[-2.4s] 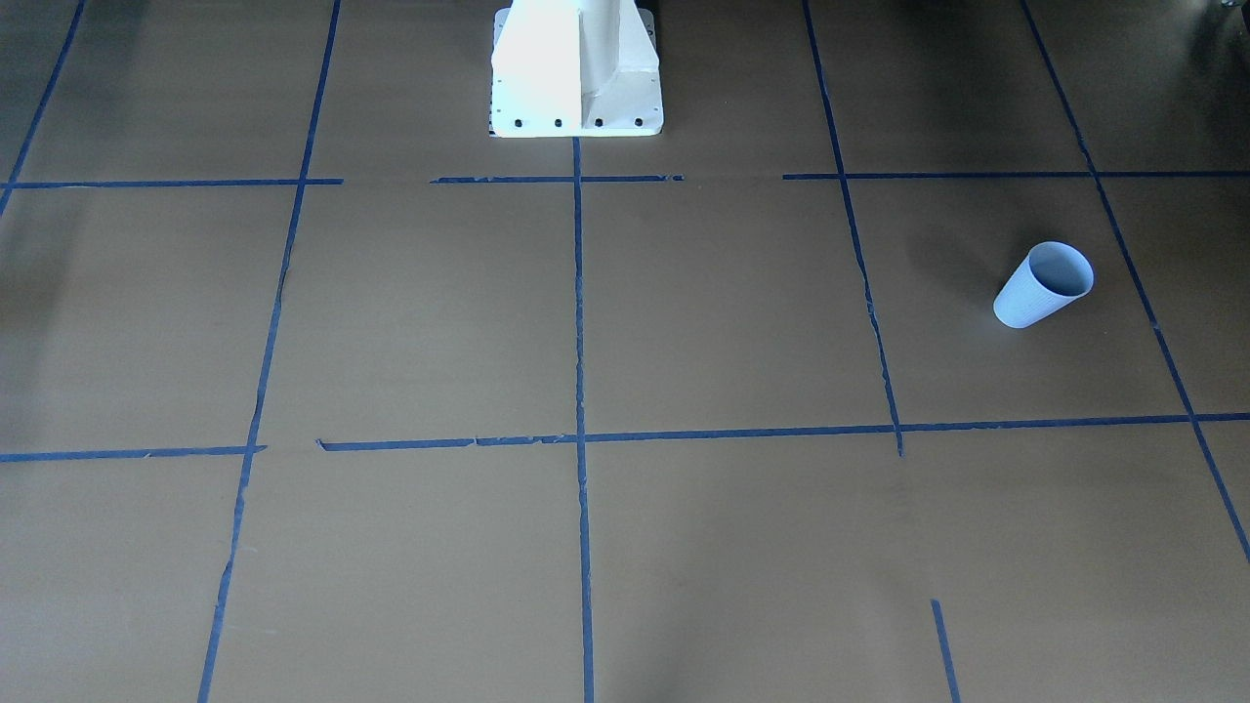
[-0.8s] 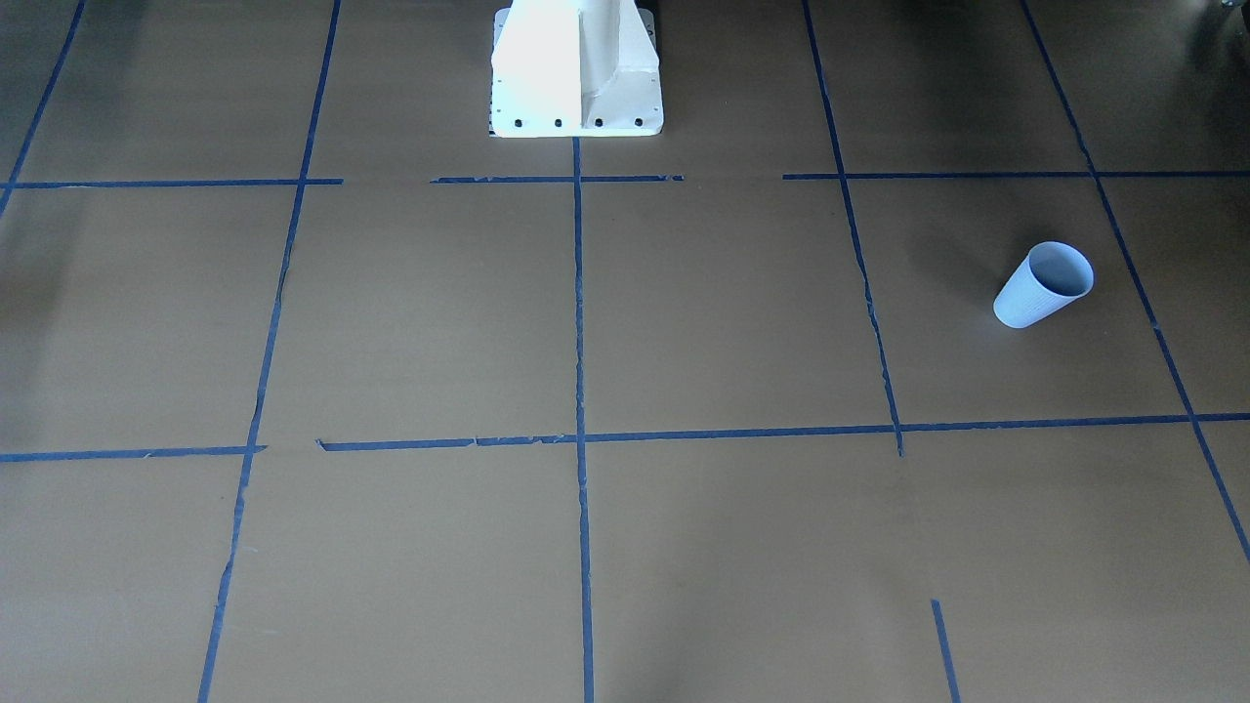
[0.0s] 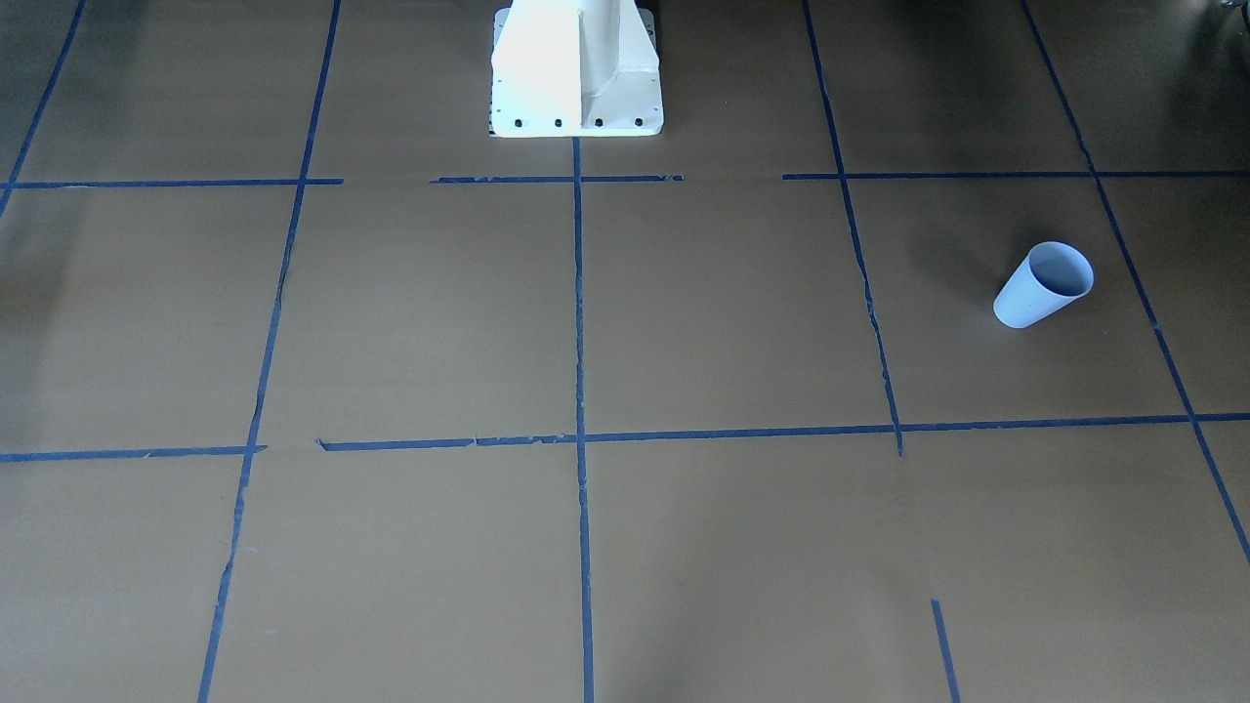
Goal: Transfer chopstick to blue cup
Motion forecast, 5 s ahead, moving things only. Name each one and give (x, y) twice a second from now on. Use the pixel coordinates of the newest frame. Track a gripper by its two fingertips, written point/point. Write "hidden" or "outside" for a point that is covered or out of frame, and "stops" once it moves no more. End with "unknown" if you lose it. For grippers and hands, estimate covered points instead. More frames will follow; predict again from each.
blue cup: (1043, 285) (1043, 285) (1043, 285) (1043, 285) (1043, 284) (1039, 279) (1016, 267) (928, 265) (666, 260) (614, 273) (583, 285)
robot's left gripper: outside/(1233, 223) (1183, 241)/(1116, 242) (1140, 264)/(1079, 265) (1116, 268)/(1056, 270) (1096, 276)/(1067, 277) (1077, 271)/(1074, 271) (1056, 255)/(1053, 255) (889, 252)/(885, 252) (695, 247)/(692, 248) (629, 267)/(626, 268) (617, 274)/(614, 275)

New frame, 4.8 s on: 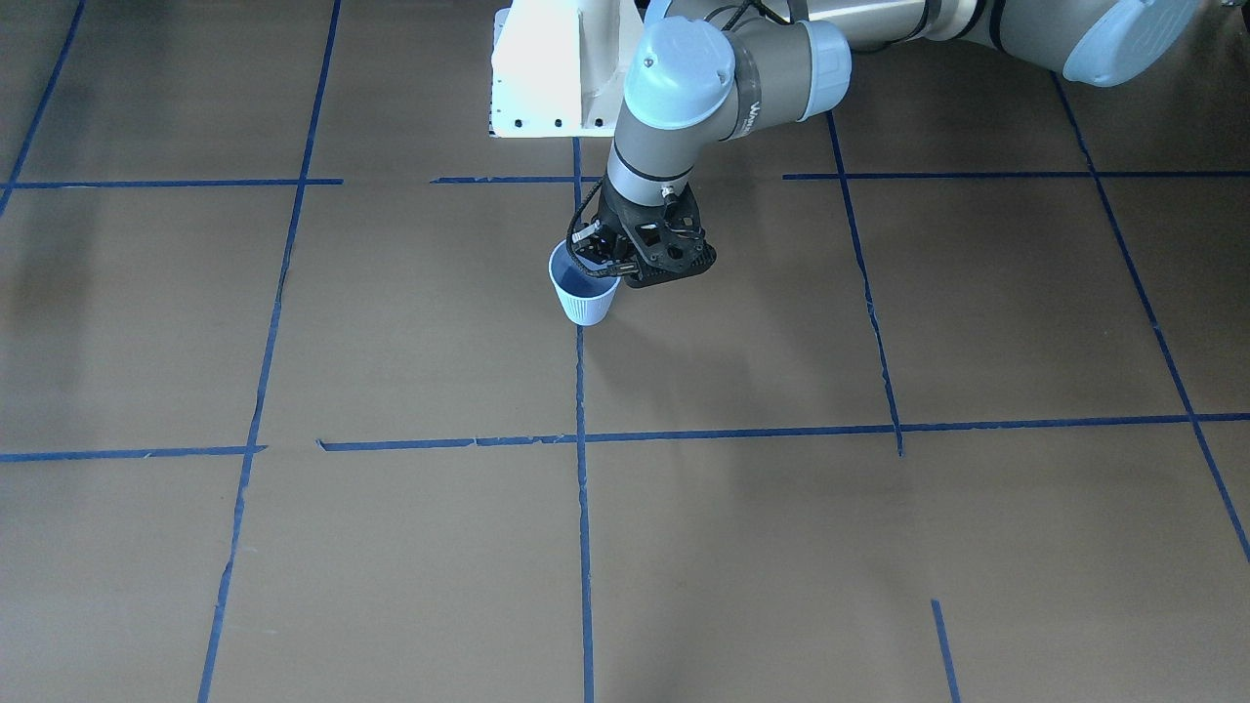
robot's left gripper: (620, 269)/(617, 270) (614, 282)/(611, 282) (631, 274)/(587, 281) (673, 242)/(603, 251) (737, 200)/(663, 207) stops

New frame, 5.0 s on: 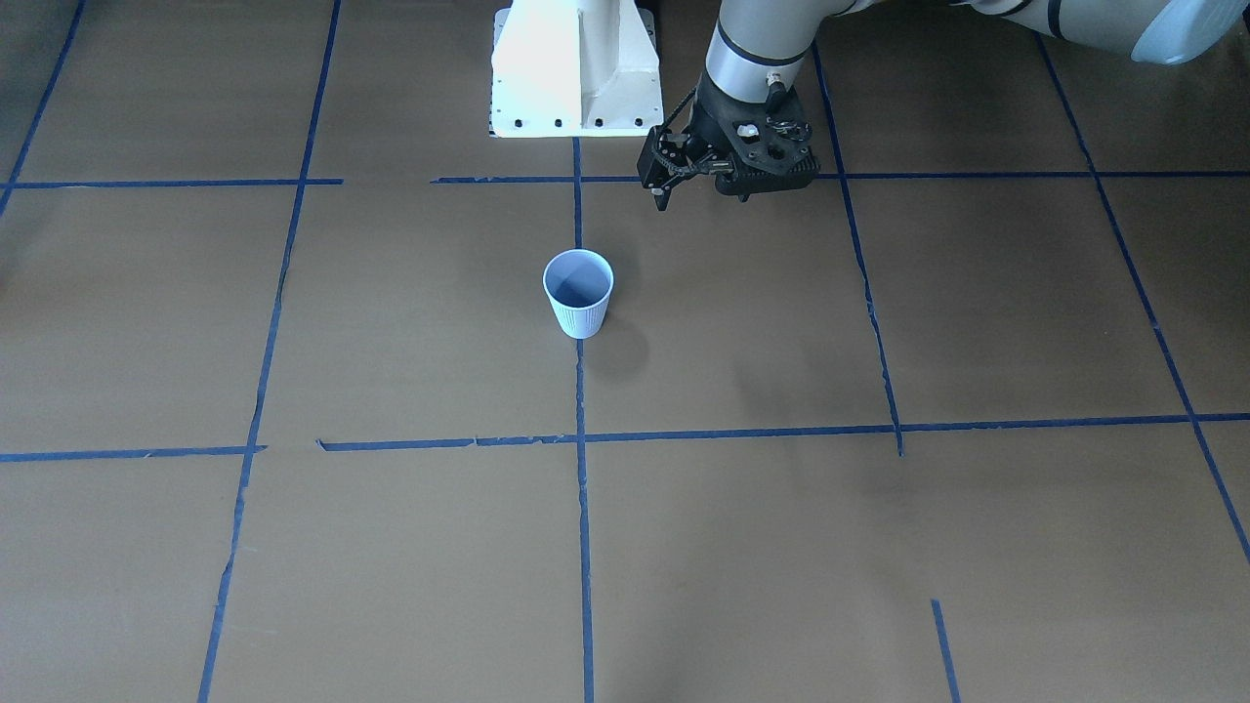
pink chopstick: hidden hidden hidden hidden hidden hidden hidden hidden hidden (351, 266) (475, 238)
robot's left gripper: (738, 198)/(665, 205) (737, 197)/(665, 206) (735, 193)/(663, 202) (734, 191)/(662, 201) (734, 191)/(661, 201) (734, 191)/(662, 201) (765, 196)/(691, 204) (899, 225)/(820, 229) (1084, 233)/(998, 233) (1233, 221)/(1141, 219) outside/(1205, 220)
robot's right gripper: outside outside outside outside outside outside outside outside (33, 329)/(20, 328) (345, 275)/(334, 274) (537, 233)/(527, 233)

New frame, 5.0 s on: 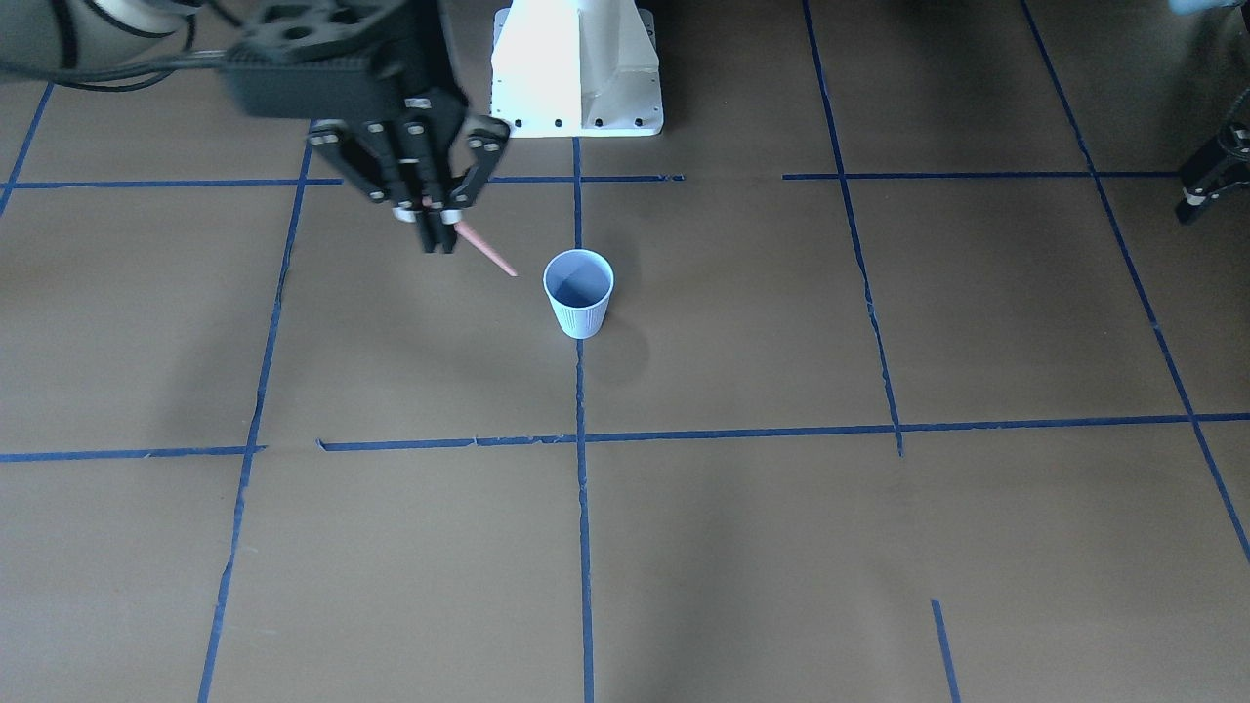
pink chopstick: (473, 238) (557, 235) (572, 263) (578, 296) (580, 307) stops
robot's left gripper: outside/(1205, 220) outside/(1216, 219) outside/(1218, 218) outside/(1221, 220) outside outside stops
robot's right gripper: (535, 233)/(525, 233) (565, 240)/(556, 239) (585, 238)/(542, 234) (567, 236)/(472, 229) (326, 256)/(218, 255) (73, 276)/outside outside outside outside outside outside

